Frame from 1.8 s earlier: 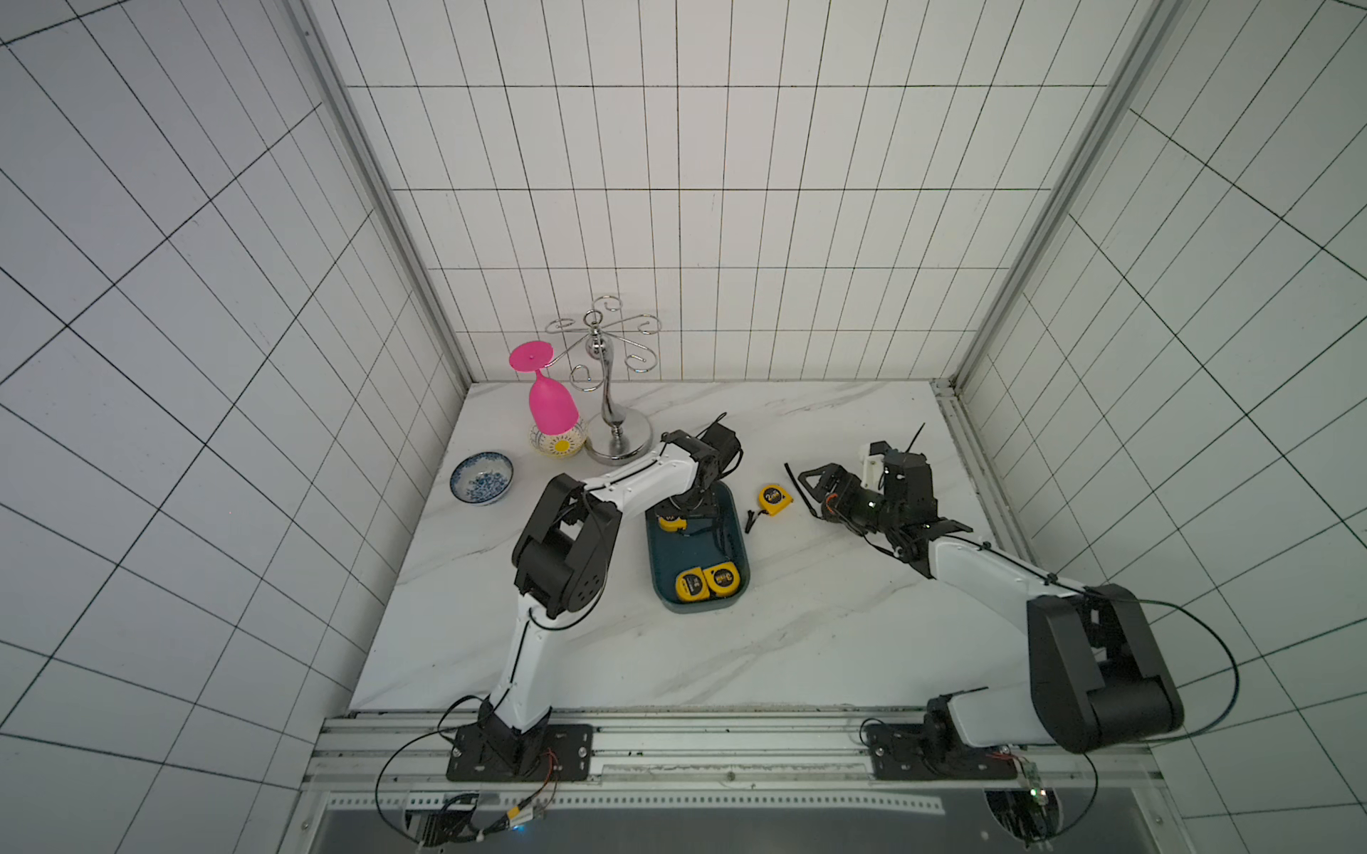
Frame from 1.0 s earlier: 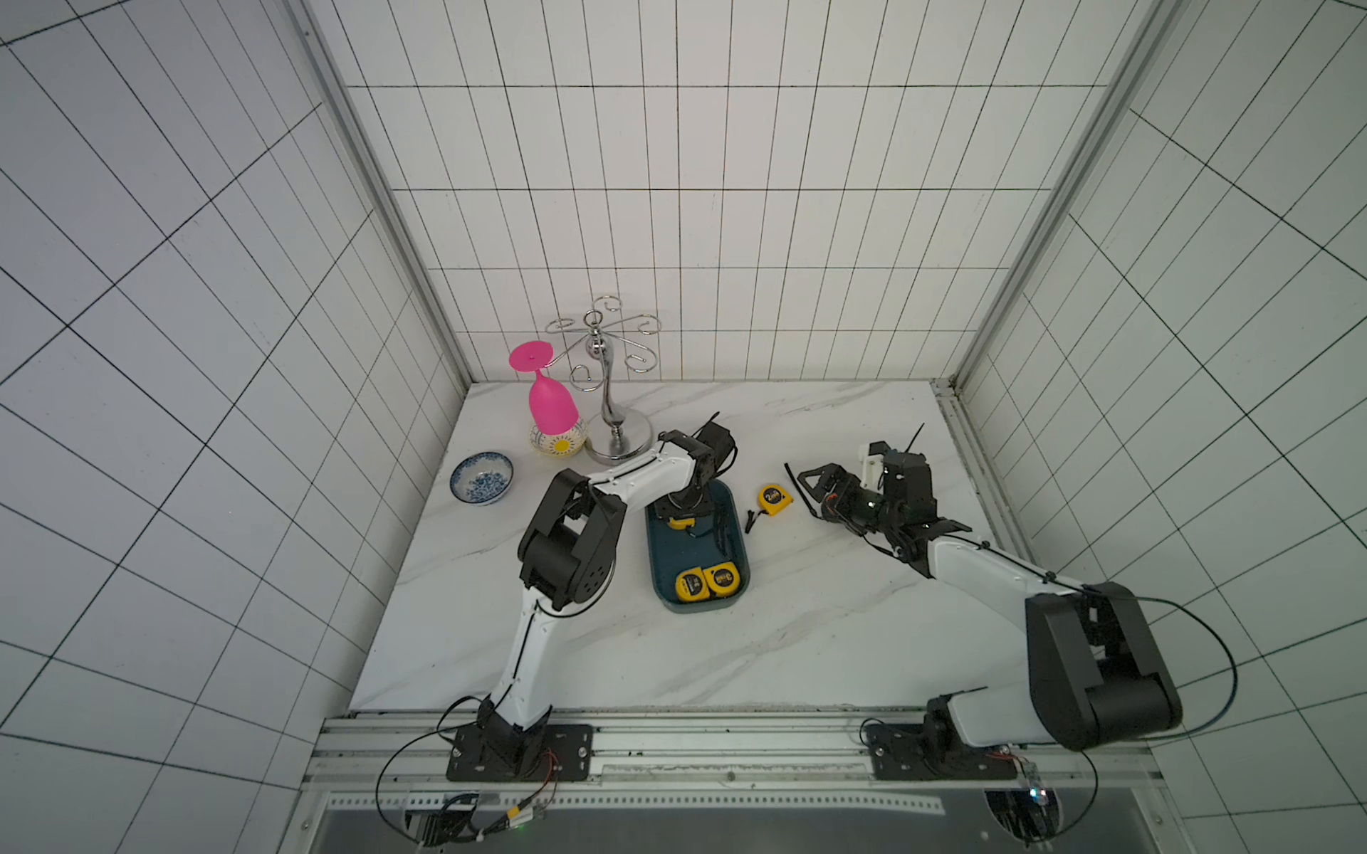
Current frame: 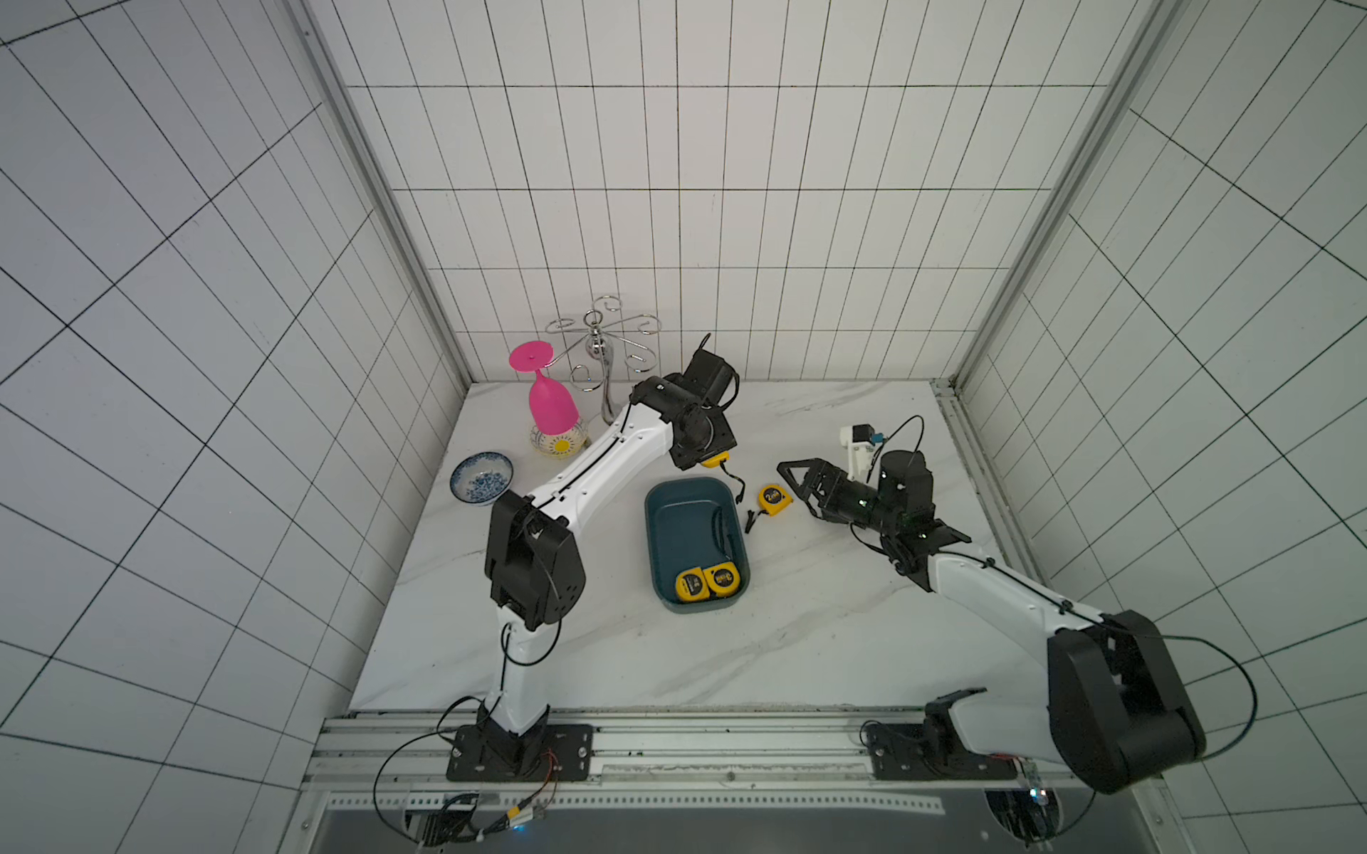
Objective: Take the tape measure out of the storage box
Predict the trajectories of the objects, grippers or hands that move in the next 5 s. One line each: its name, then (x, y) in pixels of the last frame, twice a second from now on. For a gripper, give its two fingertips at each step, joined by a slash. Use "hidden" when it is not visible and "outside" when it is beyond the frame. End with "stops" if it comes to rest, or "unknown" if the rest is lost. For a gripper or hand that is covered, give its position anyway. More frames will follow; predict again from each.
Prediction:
yellow tape measure: (713, 455) (748, 457) (760, 461) (771, 470) (771, 474) (777, 508) (780, 532) stops
robot's left gripper: (699, 456)/(726, 444) (734, 460)/(760, 444) (749, 462)/(775, 445) (761, 469)/(785, 450) (755, 473)/(783, 452) (682, 478)/(726, 450) (668, 503)/(714, 479) (666, 506)/(713, 484) (665, 517)/(714, 500) (668, 552)/(717, 551) (665, 577)/(707, 576)
robot's right gripper: (778, 466)/(803, 480) (762, 467)/(784, 474) (759, 460)/(776, 463) (759, 459)/(770, 461) (764, 461)/(770, 462) (771, 502)/(776, 507) (773, 528)/(778, 535) (774, 533)/(785, 546) (785, 539)/(811, 556) (803, 534)/(840, 553) (817, 532)/(854, 554)

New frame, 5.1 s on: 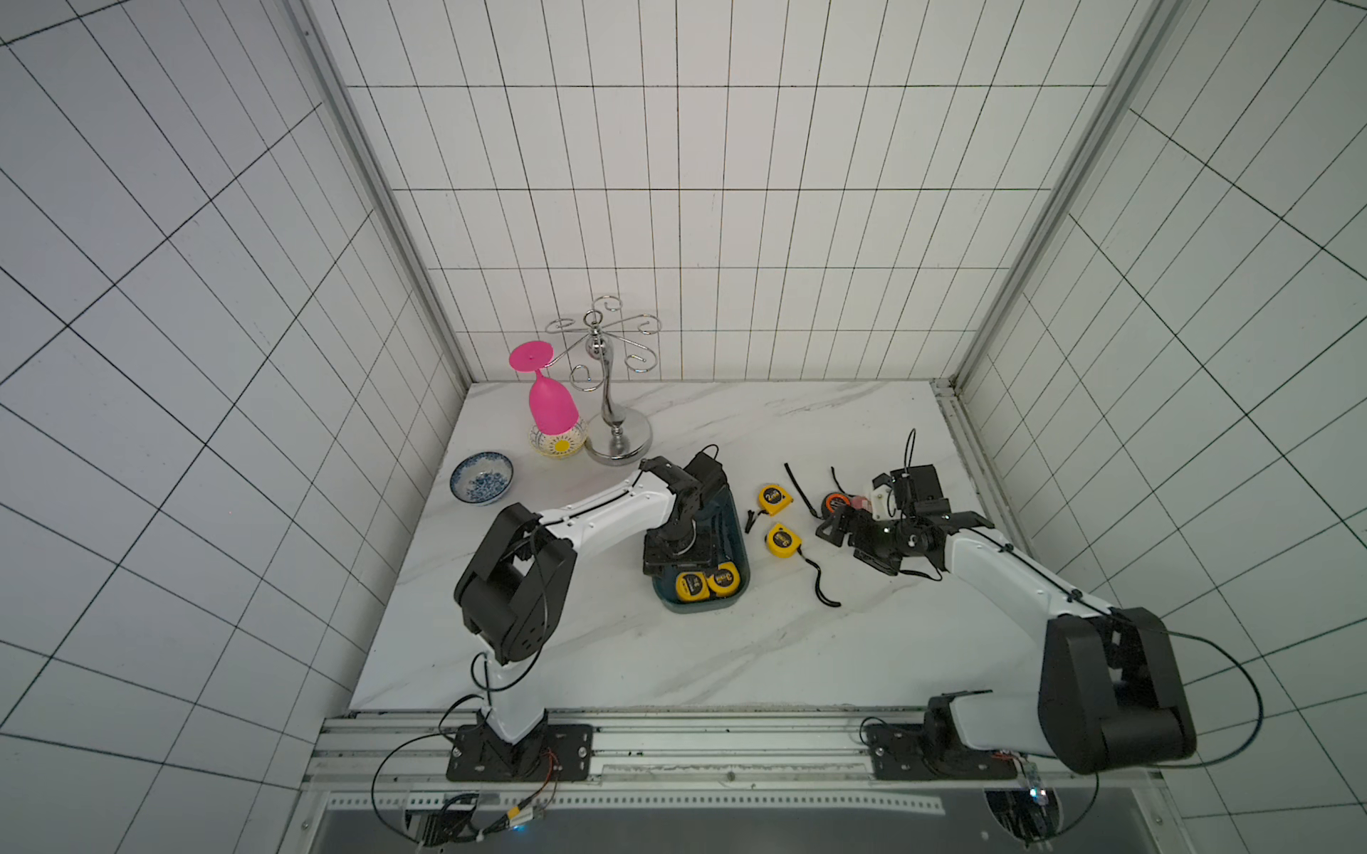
robot's left gripper: (666, 578)/(708, 576) (669, 585)/(705, 582) (665, 578)/(698, 576) (663, 579)/(699, 585) (662, 579)/(698, 591) (659, 552)/(692, 563) (665, 561)/(700, 574) (663, 580)/(700, 598) (664, 587)/(701, 605) (664, 589)/(695, 603) (662, 576)/(691, 586)

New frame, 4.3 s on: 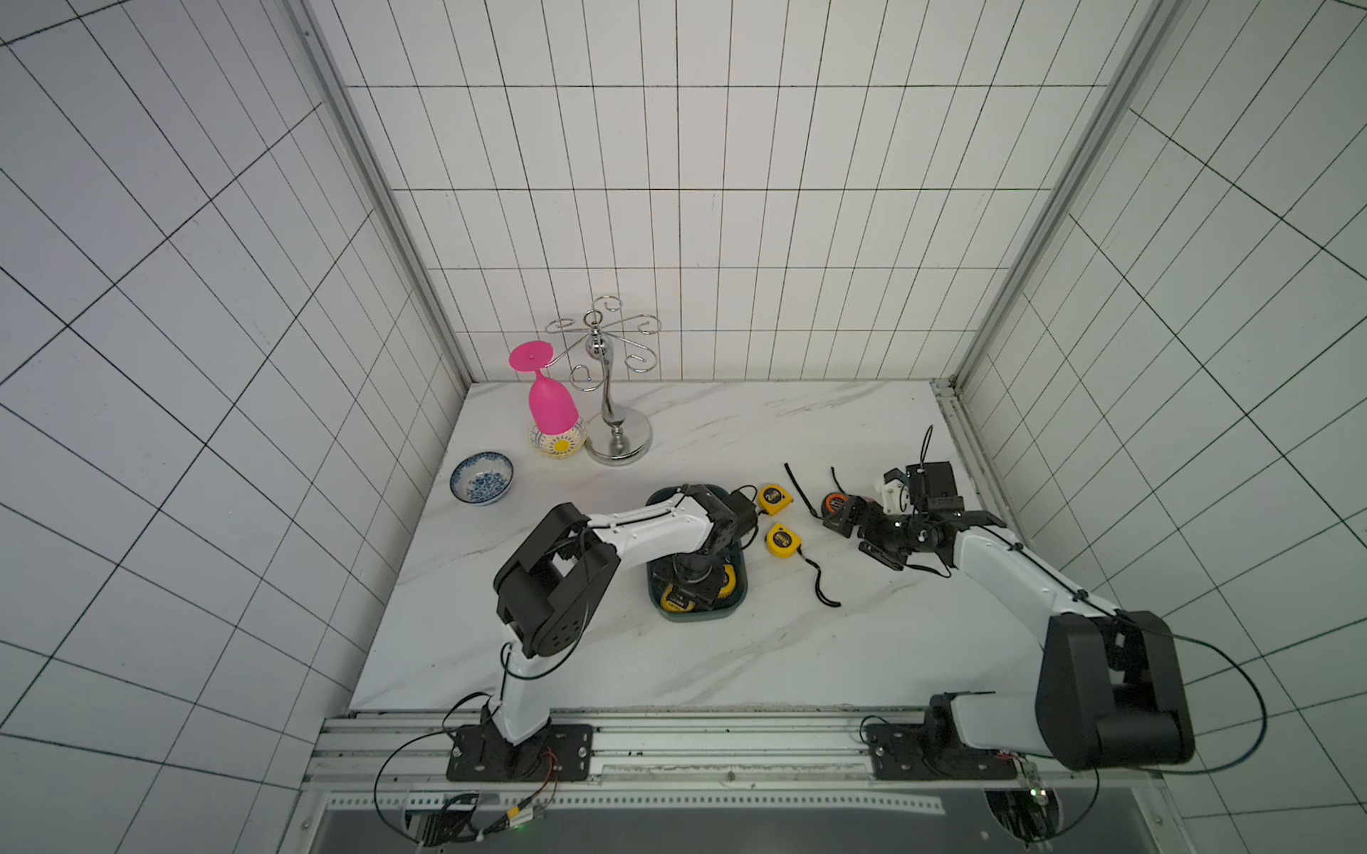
yellow tape measure: (677, 596) (673, 596) (674, 576) (675, 555) (673, 540) (702, 499) (745, 480) (784, 477) (796, 474) (802, 478) (834, 505)
robot's left gripper: (663, 589)/(698, 605) (663, 583)/(692, 595) (659, 562)/(689, 571) (663, 543)/(694, 550) (657, 527)/(689, 533) (680, 482)/(714, 483) (730, 464)/(763, 456) (772, 473)/(804, 461) (782, 473)/(813, 460) (784, 474)/(815, 461) (711, 490)/(762, 472)
robot's right gripper: (825, 522)/(860, 546) (825, 521)/(860, 545) (826, 518)/(859, 543) (826, 516)/(859, 541) (826, 515)/(858, 541) (825, 506)/(856, 532) (815, 492)/(842, 509) (804, 477)/(828, 483) (793, 478)/(809, 480) (796, 478)/(803, 479) (840, 501)/(848, 505)

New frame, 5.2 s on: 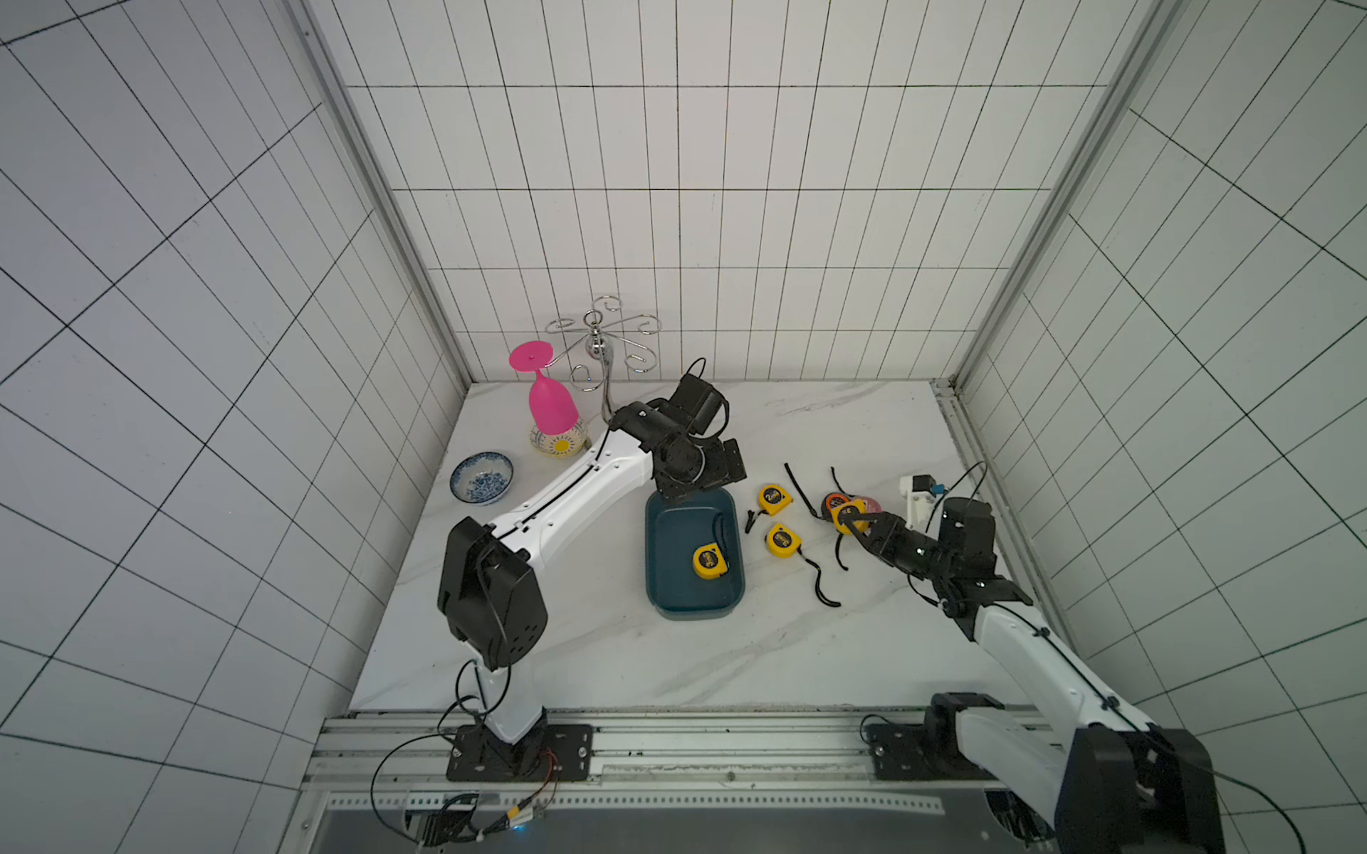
yellow tape measure: (852, 517) (846, 551) stops
yellow tape measure: (709, 562) (709, 562) (709, 562) (709, 562) (709, 562) (709, 562) (709, 562) (703, 559) (698, 557) (692, 555) (716, 517)
robot's left gripper: (691, 495)/(742, 477) (681, 506)/(732, 489) (676, 509)/(727, 492) (667, 523)/(718, 511) (669, 560)/(721, 556) (681, 555)/(730, 543) (682, 560)/(728, 548) (685, 566)/(727, 556) (694, 569)/(722, 563) (680, 560)/(707, 552) (694, 501)/(721, 487)
robot's right gripper: (846, 518)/(854, 524) (840, 550)/(849, 559) (838, 556)/(851, 571) (845, 561)/(869, 584) (847, 550)/(877, 577) (847, 549)/(879, 578) (846, 549)/(879, 577) (846, 548)/(879, 576) (845, 546)/(878, 575) (840, 543)/(871, 570) (794, 526)/(825, 538)

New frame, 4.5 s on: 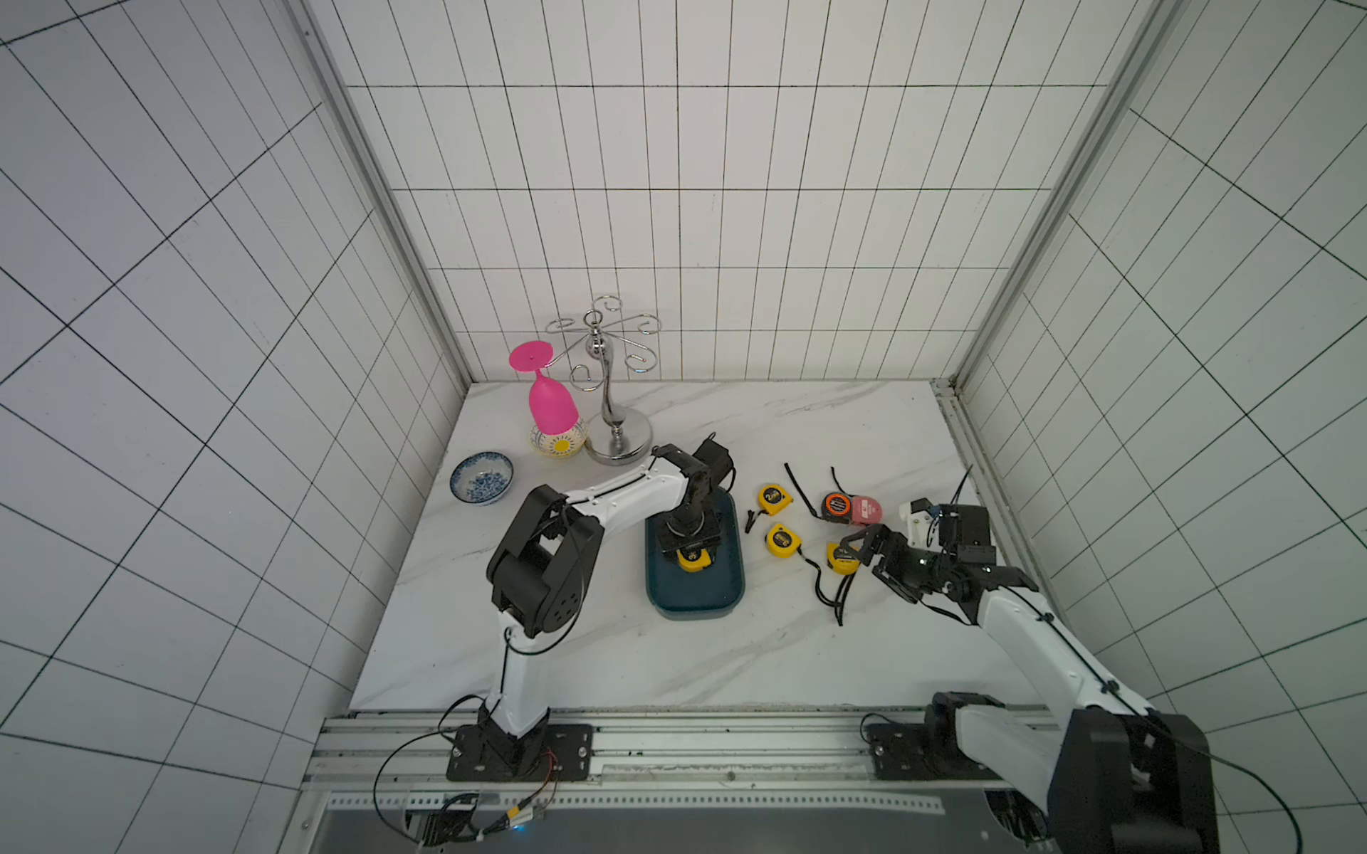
yellow tape measure: (692, 555) (716, 517) (741, 479) (752, 476) (761, 481) (796, 487) (848, 496) (867, 519) (878, 547) (876, 557) (878, 564)
robot's left gripper: (680, 560)/(707, 552) (694, 501)/(721, 487) (724, 476)/(751, 459) (744, 482)/(769, 463) (753, 488)/(777, 468) (754, 487)/(779, 467) (692, 499)/(737, 470) (666, 521)/(713, 494) stops
robot's right gripper: (840, 543)/(871, 570) (794, 526)/(825, 538) (767, 499)/(795, 504) (759, 480)/(783, 481) (760, 474)/(772, 474) (763, 473)/(768, 474) (844, 487)/(850, 493) (882, 524)/(888, 533) (879, 540)/(885, 550) (875, 548)/(885, 563) (873, 555)/(896, 587)

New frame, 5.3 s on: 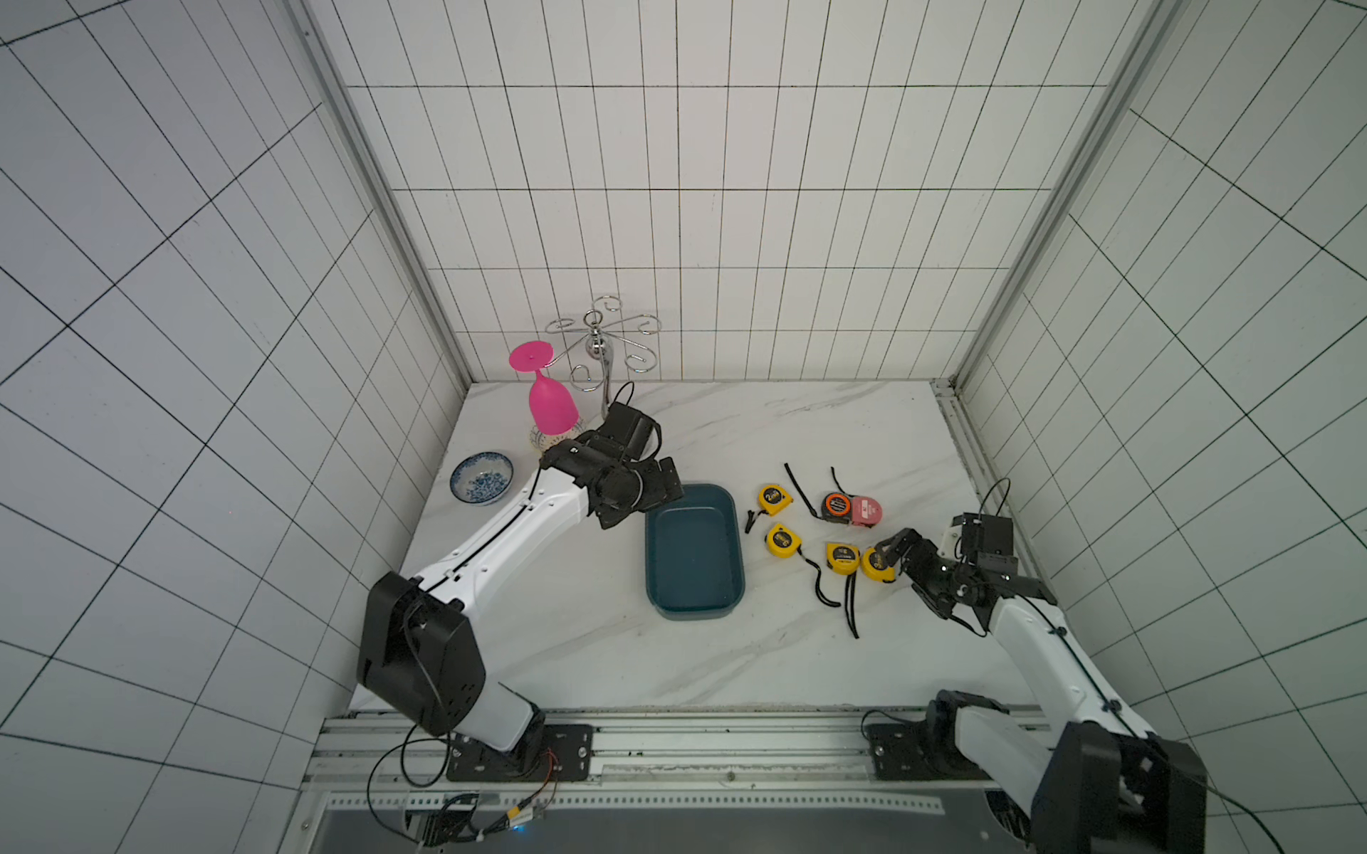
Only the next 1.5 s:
robot's left gripper: (628, 510)/(677, 489) (564, 485)/(617, 472) (534, 483)/(586, 476) (516, 477)/(566, 469)
robot's right gripper: (876, 547)/(911, 584) (889, 500)/(936, 524) (904, 492)/(958, 506) (908, 493)/(961, 508)

